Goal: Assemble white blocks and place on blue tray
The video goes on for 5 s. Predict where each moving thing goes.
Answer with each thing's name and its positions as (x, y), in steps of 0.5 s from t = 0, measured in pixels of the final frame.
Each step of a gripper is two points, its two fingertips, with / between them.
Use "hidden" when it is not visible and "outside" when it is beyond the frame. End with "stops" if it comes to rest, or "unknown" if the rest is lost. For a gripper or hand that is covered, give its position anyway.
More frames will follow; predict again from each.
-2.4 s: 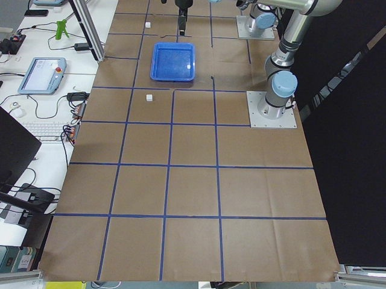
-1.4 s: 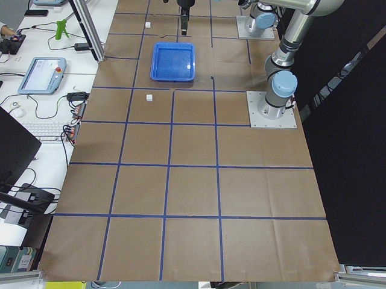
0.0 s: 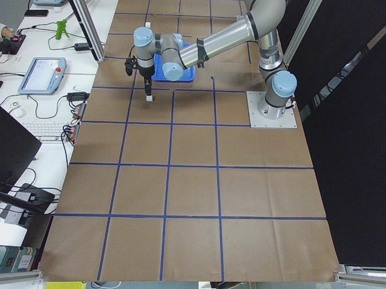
white block: (149, 98) (149, 98) (149, 98) (150, 95) (155, 83) (163, 75) (172, 67) (176, 64) stops
white block: (148, 25) (148, 25) (148, 25) (148, 25) (148, 25) (148, 25) (148, 25) (149, 22) (151, 18) (152, 14) (157, 18)
robot's left gripper: (149, 94)/(149, 82) (147, 102)/(148, 90) (148, 104)/(149, 93) (148, 100)/(149, 95) (154, 81)/(157, 77) (164, 67)/(169, 66) (170, 65)/(175, 65) (175, 65)/(180, 65) (174, 66)/(179, 66) (172, 63)/(184, 63) (176, 42)/(191, 41)
robot's right gripper: outside outside outside (154, 11)/(142, 10) (155, 21)/(143, 21) (157, 24)/(145, 24) (154, 25)/(147, 25) (152, 25)/(147, 24) (151, 19)/(146, 18) (155, 14)/(150, 14) (163, 16)/(158, 16)

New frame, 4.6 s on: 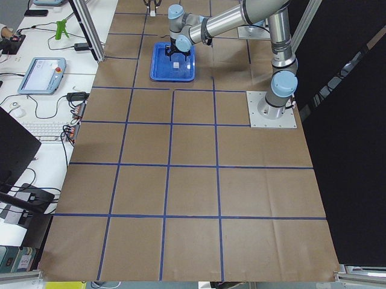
white block: (153, 13) (158, 19) (164, 27) (168, 40) (172, 52) (175, 58) (176, 60) stops
robot's left gripper: (172, 60)/(185, 60) (177, 38)/(193, 37) (185, 33)/(199, 27) (185, 39)/(192, 28) (187, 38)/(188, 26) stops
robot's right gripper: (157, 14)/(152, 14) (164, 17)/(159, 17) (168, 30)/(163, 29) (174, 46)/(169, 45) (177, 57)/(172, 56) (178, 59)/(173, 59) (179, 60)/(174, 60) (180, 62)/(175, 61) stops

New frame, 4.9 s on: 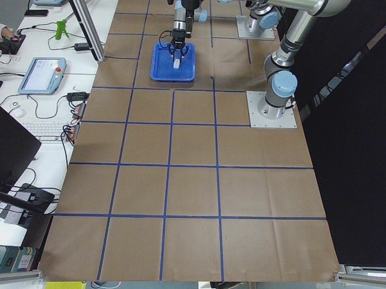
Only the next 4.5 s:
robot's right gripper: (181, 63)/(175, 62) (184, 61)/(171, 59) (178, 57)/(165, 55) (176, 47)/(164, 44) (176, 35)/(167, 30) (177, 23)/(172, 17) (178, 7)/outside outside outside outside

